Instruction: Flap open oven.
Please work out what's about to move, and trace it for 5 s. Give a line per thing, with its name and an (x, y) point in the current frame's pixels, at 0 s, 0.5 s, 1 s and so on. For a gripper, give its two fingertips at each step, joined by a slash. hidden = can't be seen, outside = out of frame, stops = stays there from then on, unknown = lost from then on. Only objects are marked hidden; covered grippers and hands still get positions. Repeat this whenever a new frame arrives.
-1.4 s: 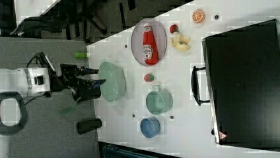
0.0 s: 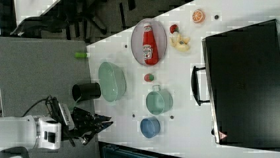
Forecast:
oven door with black handle: (205, 86) (205, 86) (205, 86) (205, 86) (205, 86) (204, 85) (202, 85) (200, 85) (199, 85) stops
robot gripper: (111, 118)/(113, 123) (133, 107)/(136, 110) (155, 97)/(157, 100) (174, 94)/(175, 96) (194, 90)/(192, 91) (205, 87)/(202, 88) (200, 87)/(197, 88) (195, 87)/(192, 87) (191, 87)/(188, 87) (188, 88)/(187, 88) (182, 87)/(181, 88)

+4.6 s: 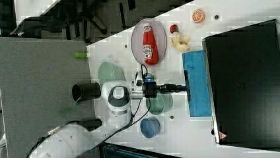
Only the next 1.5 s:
robot gripper: (188, 88)/(186, 89) (180, 87)/(179, 88) (161, 83)/(161, 86) (145, 81)/(146, 84)

